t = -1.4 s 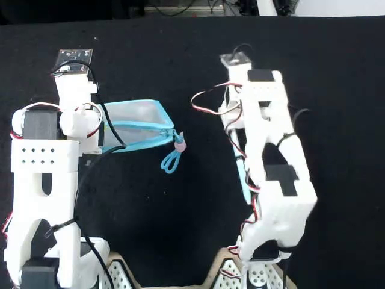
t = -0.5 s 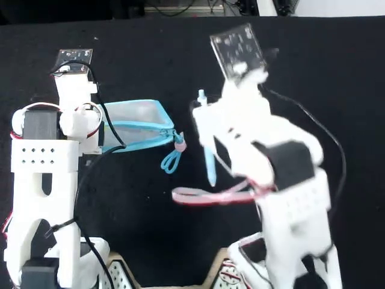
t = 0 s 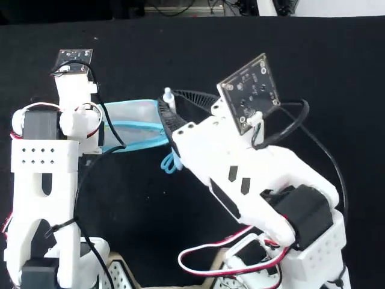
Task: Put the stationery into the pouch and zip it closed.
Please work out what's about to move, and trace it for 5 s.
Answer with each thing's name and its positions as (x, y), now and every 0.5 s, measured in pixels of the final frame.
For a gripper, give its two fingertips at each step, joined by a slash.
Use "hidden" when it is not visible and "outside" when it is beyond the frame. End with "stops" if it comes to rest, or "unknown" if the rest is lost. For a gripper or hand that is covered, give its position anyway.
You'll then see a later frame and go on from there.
light blue pen: (174, 129) (156, 122) (139, 114) (133, 112) (135, 124) (128, 139) (127, 138) (125, 131) hidden hidden hidden
right gripper: (161, 98)/(172, 91) (142, 94)/(153, 87) (123, 91)/(135, 83) (121, 91)/(132, 83) (135, 115)/(145, 107) (134, 147)/(142, 138) (133, 149)/(144, 137) (130, 149)/(150, 126) (173, 143)/(199, 121) (168, 148)/(192, 128) (170, 148)/(193, 128)

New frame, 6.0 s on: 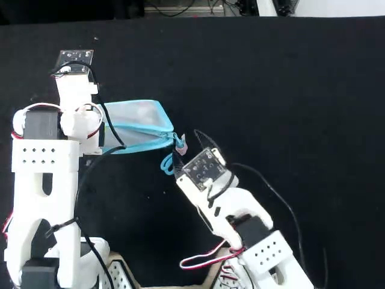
left gripper: (93, 137)/(101, 137) (93, 137)/(101, 137) (93, 137)/(101, 137) (93, 137)/(101, 137) (93, 137)/(101, 137) (93, 137)/(101, 137) (93, 137)/(101, 137) (93, 137)/(101, 137) (93, 137)/(101, 137) (94, 134)/(102, 134) (95, 129)/(103, 129)
right gripper: (173, 149)/(194, 129) (175, 142)/(197, 122) (174, 143)/(196, 124) (171, 147)/(193, 126) (169, 148)/(192, 126) (170, 146)/(194, 122) (170, 141)/(193, 114) (172, 139)/(188, 119) (174, 138)/(182, 126) (174, 137)/(180, 129) (174, 137)/(180, 129)

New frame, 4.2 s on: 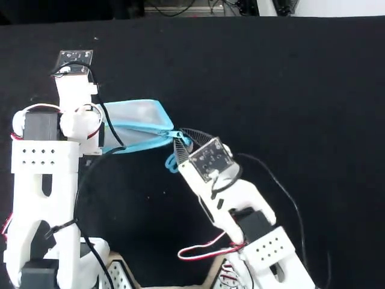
blue mesh zipper pouch: (135, 126) (135, 121) (135, 117) (135, 113) (140, 108) (141, 114) (145, 120) (146, 110) (141, 101) (135, 100) (128, 98)
left gripper: (93, 137)/(101, 137) (94, 132)/(102, 132) (95, 127)/(103, 127) (96, 122)/(104, 122) (91, 107)/(117, 108) (82, 113)/(114, 115) (71, 129)/(108, 132) (57, 143)/(95, 147) (56, 144)/(95, 148) (70, 140)/(109, 145) (84, 136)/(122, 143)
right gripper: (174, 138)/(180, 129) (174, 137)/(180, 129) (174, 136)/(179, 129) (173, 135)/(179, 129) (174, 135)/(180, 128) (176, 134)/(183, 129) (182, 123)/(188, 118) (178, 102)/(183, 97) (168, 97)/(174, 91) (158, 103)/(163, 97) (147, 108)/(153, 102)

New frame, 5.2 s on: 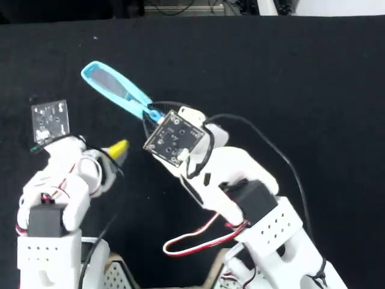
blue mesh zipper pouch: (125, 98) (125, 98) (126, 96) (130, 91) (135, 89) (147, 93) (151, 93) (150, 92) (147, 91) (142, 97) (135, 104)
left gripper: (89, 134)/(128, 141) (113, 130)/(146, 138) (129, 129)/(157, 138) (131, 133)/(160, 143) (125, 130)/(155, 137) (108, 126)/(138, 126) (116, 129)/(147, 137) (127, 127)/(151, 137) (130, 126)/(142, 132) (123, 134)/(133, 136) (116, 136)/(134, 141)
right gripper: (143, 111)/(149, 104) (143, 111)/(149, 104) (143, 109)/(148, 102) (141, 104)/(147, 98) (140, 101)/(146, 94) (140, 101)/(145, 93) (140, 101)/(145, 93) (140, 102)/(145, 95) (139, 105)/(144, 98) (136, 107)/(141, 101) (130, 114)/(135, 106)

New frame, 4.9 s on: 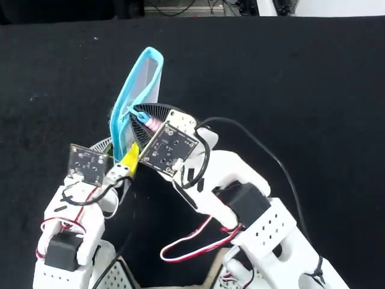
blue mesh zipper pouch: (136, 104) (130, 104) (127, 106) (141, 120) (146, 126) (146, 128) stops
left gripper: (116, 137)/(135, 142) (114, 131)/(129, 136) (115, 129)/(125, 134) (130, 139)/(140, 149) (140, 145)/(148, 156) (142, 146)/(148, 158) stops
right gripper: (129, 113)/(134, 106) (134, 116)/(139, 107) (141, 121)/(147, 111) (157, 141)/(164, 130) (159, 163)/(166, 155) (156, 167)/(164, 161) (156, 166)/(164, 157) (157, 166)/(165, 155) (158, 167)/(167, 155) (160, 170)/(169, 156) (162, 172)/(172, 154)

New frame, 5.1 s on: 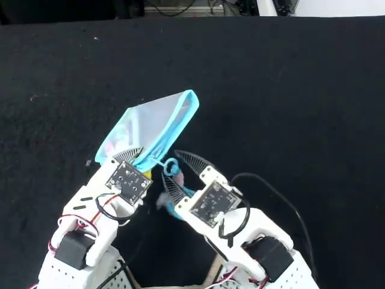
right gripper: (162, 173)/(174, 151) (161, 168)/(180, 144) (159, 164)/(174, 145) (158, 165)/(168, 155) (165, 162)/(171, 152) (165, 161)/(170, 151) (169, 156)/(176, 146) (188, 138)/(197, 128) (191, 134)/(200, 124) (202, 125)/(212, 116) (211, 116)/(224, 111)

